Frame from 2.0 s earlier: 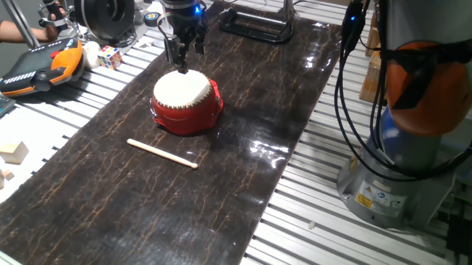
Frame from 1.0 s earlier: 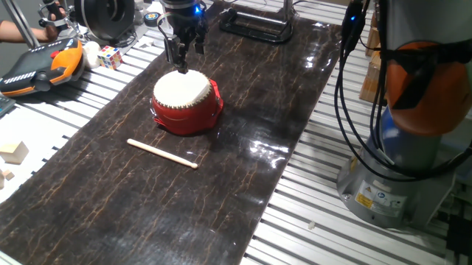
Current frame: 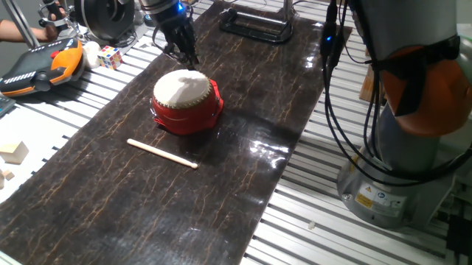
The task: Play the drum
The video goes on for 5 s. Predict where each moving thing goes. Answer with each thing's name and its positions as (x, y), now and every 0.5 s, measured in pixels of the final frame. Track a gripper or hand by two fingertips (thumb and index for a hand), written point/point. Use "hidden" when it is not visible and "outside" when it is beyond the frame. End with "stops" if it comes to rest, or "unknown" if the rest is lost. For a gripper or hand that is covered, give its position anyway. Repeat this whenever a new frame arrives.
human hand: (55, 18)/(63, 11) (55, 17)/(63, 10) (55, 17)/(63, 10) (49, 7)/(53, 3) (45, 6)/(49, 2) (41, 6)/(45, 2) (38, 7)/(42, 2) (35, 10)/(38, 5) (32, 15)/(36, 10) (32, 19)/(35, 13) (32, 24)/(34, 16)
gripper: (193, 68)/(195, 64) (194, 66)/(194, 66) (194, 66)/(194, 66) (194, 66)/(194, 66) (194, 66)/(194, 66) (176, 75)/(178, 72) (161, 100)/(165, 94) (150, 112)/(154, 106) (145, 127)/(151, 120) (144, 139)/(149, 131) (142, 146)/(147, 138)

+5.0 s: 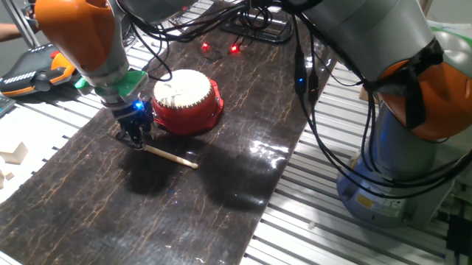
human hand: (32, 24)/(34, 16) (32, 24)/(36, 16) (32, 24)/(36, 16) (30, 20)/(34, 13) (25, 13)/(28, 8) (20, 10)/(24, 5) (21, 10)/(25, 4) (25, 13)/(30, 7) stops

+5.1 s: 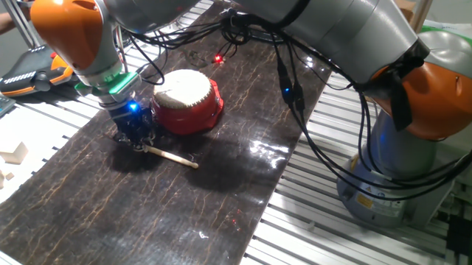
wooden drumstick: (164, 155) (165, 149) (167, 138) (171, 122) (171, 121) (171, 123) (170, 118) (167, 91) (173, 79) (179, 71) (180, 70)
gripper: (143, 149)/(146, 145) (143, 144)/(145, 141) (142, 130)/(145, 127) (148, 114)/(151, 111) (149, 113)/(152, 110) (149, 112)/(152, 110) (148, 107)/(151, 104) (146, 78)/(150, 75) (153, 66)/(156, 63) (160, 60)/(163, 57) (159, 60)/(163, 58)

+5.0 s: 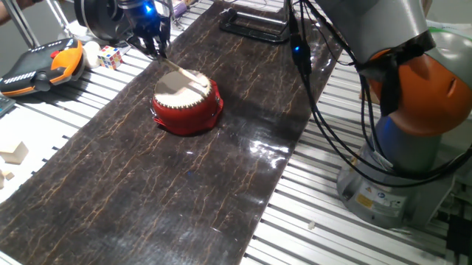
wooden drumstick: (180, 70) (178, 70) (175, 66) (174, 63) (172, 64) (170, 63) (171, 62) (170, 64) stops
gripper: (159, 60)/(163, 58) (159, 60)/(163, 58) (159, 53)/(162, 51) (158, 50)/(162, 48) (155, 50)/(158, 48) stops

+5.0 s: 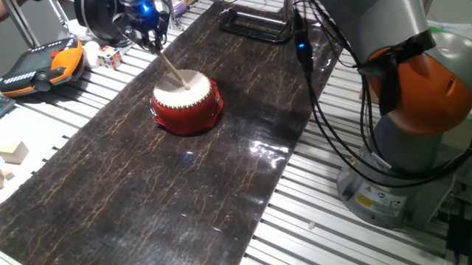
wooden drumstick: (169, 65) (166, 66) (164, 68) (162, 71) (166, 73) (167, 76) (160, 85) (154, 95) (150, 107) (150, 117) (154, 120)
human hand: outside outside outside outside outside (31, 3)/(38, 1) (29, 6)/(36, 2) (29, 10)/(35, 7) (28, 14)/(34, 10) (28, 16)/(34, 7) (29, 14)/(34, 5)
gripper: (153, 51)/(157, 49) (152, 51)/(155, 49) (148, 55)/(151, 54) (150, 55)/(154, 54) (154, 52)/(158, 50) (152, 66)/(155, 64) (147, 72)/(151, 70) (144, 82)/(148, 80) (140, 92)/(145, 91) (141, 103)/(145, 101) (143, 106)/(147, 105)

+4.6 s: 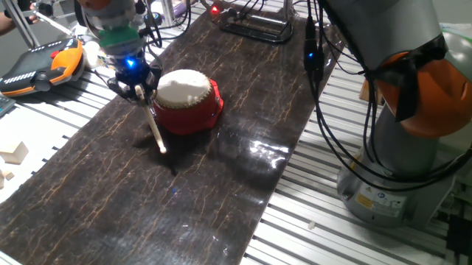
wooden drumstick: (150, 119) (154, 120) (158, 120) (162, 121) (161, 133) (161, 145) (161, 152) (160, 153) stops
human hand: (29, 17)/(34, 7) (28, 13)/(34, 5) (28, 9)/(35, 3) (28, 6)/(35, 1) (31, 12)/(37, 4) (34, 18)/(39, 7) (36, 22)/(41, 8) (37, 22)/(41, 9) (36, 22)/(41, 10) (34, 18)/(39, 6) (32, 13)/(38, 3)
gripper: (141, 103)/(145, 102) (144, 107)/(148, 105) (145, 107)/(149, 105) (145, 107)/(149, 105) (145, 119)/(149, 117) (147, 134)/(151, 132) (147, 138)/(151, 136) (147, 138)/(152, 136) (147, 139)/(152, 138) (147, 140)/(152, 138) (150, 131)/(153, 129)

